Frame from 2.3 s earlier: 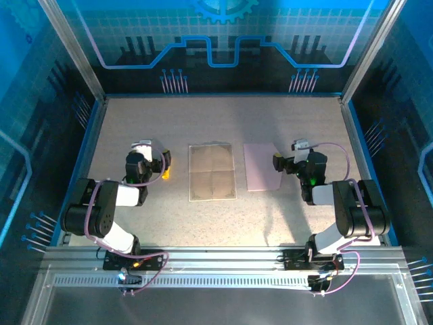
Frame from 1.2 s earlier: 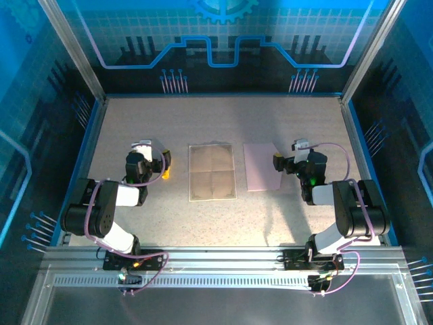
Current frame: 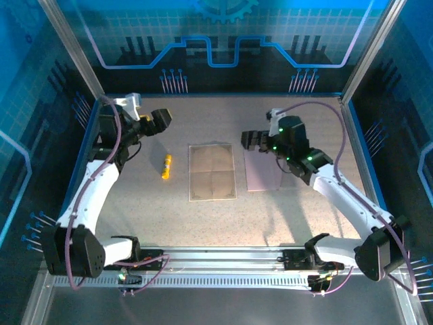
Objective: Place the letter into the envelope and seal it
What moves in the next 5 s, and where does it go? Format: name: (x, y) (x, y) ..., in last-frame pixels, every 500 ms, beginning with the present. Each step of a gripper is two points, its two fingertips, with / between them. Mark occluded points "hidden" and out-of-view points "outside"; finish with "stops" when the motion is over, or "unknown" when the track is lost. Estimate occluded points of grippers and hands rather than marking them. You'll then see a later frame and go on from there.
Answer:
robot's left gripper: (149, 117)/(168, 112) (173, 134)/(190, 129) (184, 137)/(200, 132) (187, 144)/(204, 140) (186, 143)/(204, 140) (186, 147)/(204, 144) (186, 145)/(204, 144) (188, 144)/(206, 144) (190, 145)/(208, 145) (194, 144)/(205, 145) (196, 140)/(201, 140)
robot's right gripper: (245, 134)/(268, 132) (216, 175)/(236, 177) (213, 187)/(232, 191) stops

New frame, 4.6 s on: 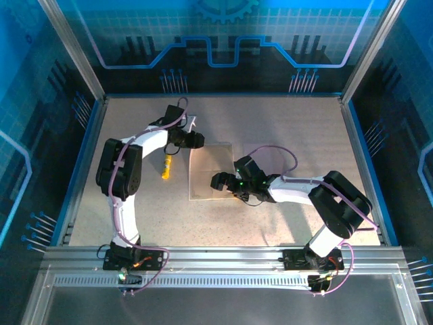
beige letter sheet: (212, 171) (212, 170) (213, 171) (214, 172) (215, 169) (213, 165) (211, 160) (210, 162) (210, 165) (213, 168) (215, 170)
robot's left gripper: (195, 143)/(203, 143) (195, 141)/(201, 141) (195, 143)/(201, 143) (197, 146)/(197, 146) (195, 142)/(195, 142) (192, 136)/(192, 136) (190, 133)/(190, 133) (188, 136)/(188, 136) (192, 142)/(192, 142) (198, 146)/(198, 146) (200, 148)/(200, 148)
robot's right gripper: (213, 184)/(231, 192) (214, 184)/(231, 192) (215, 184)/(233, 192) (215, 184)/(233, 192) (219, 183)/(238, 190) (223, 165)/(242, 172) (226, 164)/(244, 173) (229, 165)/(245, 176) (229, 136)/(243, 148) (215, 132)/(230, 144) (210, 137)/(223, 146)

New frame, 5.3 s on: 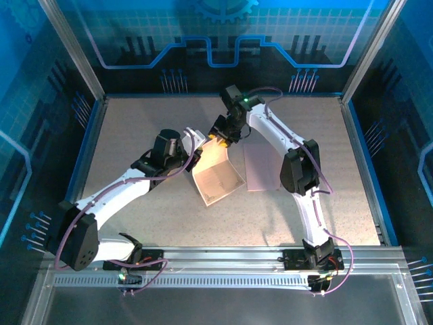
beige letter sheet: (216, 171) (216, 174) (216, 177) (221, 183) (225, 182) stops
robot's left gripper: (200, 148)/(200, 148) (193, 142)/(203, 152) (159, 131)/(185, 141) (152, 138)/(177, 139) (162, 143)/(184, 144) (170, 146)/(190, 147) (180, 152)/(197, 153) (189, 160)/(205, 157) (200, 169)/(216, 167) (206, 176)/(223, 175) (209, 177)/(223, 175)
robot's right gripper: (212, 139)/(219, 145) (214, 142)/(215, 142) (210, 146)/(211, 147) (218, 166)/(218, 166) (224, 168)/(224, 168) (237, 178)/(237, 178) (240, 182)/(241, 182) stops

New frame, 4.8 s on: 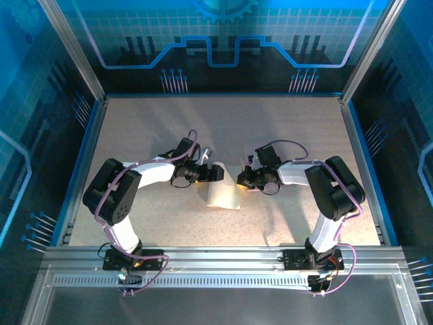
beige letter sheet: (225, 186) (226, 184) (226, 183) (226, 183) (225, 178) (219, 156) (219, 145) (220, 142) (220, 141) (219, 142) (217, 145)
robot's left gripper: (207, 178)/(223, 177) (214, 174)/(224, 173) (215, 175)/(224, 174) (219, 175)/(220, 175) (219, 171)/(219, 171) (210, 142)/(210, 142) (208, 137)/(208, 137) (209, 130)/(209, 130) (206, 129)/(206, 129) (200, 123)/(202, 123) (203, 120)/(203, 120)
robot's right gripper: (237, 183)/(238, 183) (237, 182)/(238, 182) (238, 183)/(238, 183) (239, 183)/(239, 183) (238, 178)/(240, 179) (235, 147)/(249, 152) (230, 145)/(240, 145) (228, 140)/(231, 139) (229, 141)/(229, 141) (229, 148)/(230, 148) (227, 150)/(227, 150)

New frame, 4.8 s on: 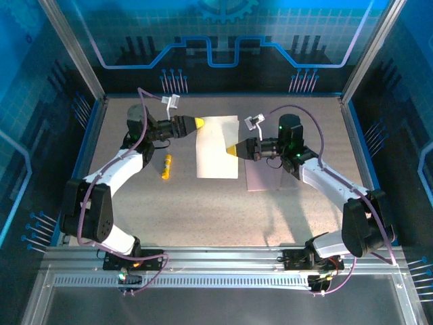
beige letter sheet: (217, 147) (216, 141) (210, 122) (208, 118) (210, 118) (212, 117) (211, 117) (212, 121) (215, 124) (216, 118) (213, 112)
robot's left gripper: (203, 122)/(204, 122) (201, 117)/(201, 117) (190, 100)/(190, 100) (184, 98)/(184, 98) (188, 101)/(188, 101) (189, 100)/(189, 100) (189, 101)/(189, 101) (193, 103)/(193, 103) (201, 110)/(201, 110) (199, 108)/(199, 108) (192, 95)/(192, 95)
robot's right gripper: (228, 151)/(228, 151) (227, 150)/(227, 150) (232, 147)/(239, 149) (228, 147)/(237, 153) (213, 142)/(222, 153) (205, 139)/(210, 150) (211, 139)/(219, 151) (222, 132)/(233, 148) (214, 128)/(225, 144) (217, 125)/(227, 141) (220, 129)/(227, 143)

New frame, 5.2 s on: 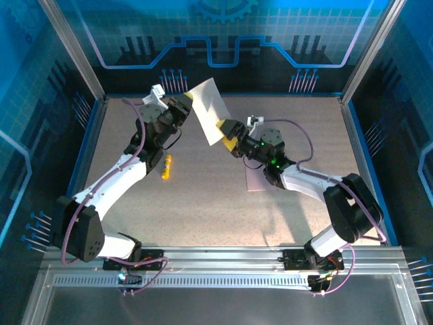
beige letter sheet: (212, 112) (213, 112) (213, 112) (214, 112) (214, 110) (214, 110) (221, 112) (228, 114) (225, 121) (222, 128) (219, 129)
robot's left gripper: (190, 95)/(190, 95) (191, 95)/(191, 94) (190, 93)/(190, 93) (189, 97)/(189, 97) (186, 98)/(186, 98) (185, 101)/(185, 101) (184, 110)/(188, 104) (165, 104)/(184, 99) (195, 126)/(207, 124) (204, 133)/(215, 131) (208, 129)/(218, 127)
robot's right gripper: (218, 125)/(223, 138) (212, 127)/(214, 141) (209, 127)/(210, 141) (213, 122)/(213, 134) (223, 118)/(223, 127) (226, 119)/(225, 125) (228, 121)/(228, 122) (241, 117)/(241, 117) (238, 130)/(238, 131) (232, 128)/(233, 128) (222, 127)/(222, 127)

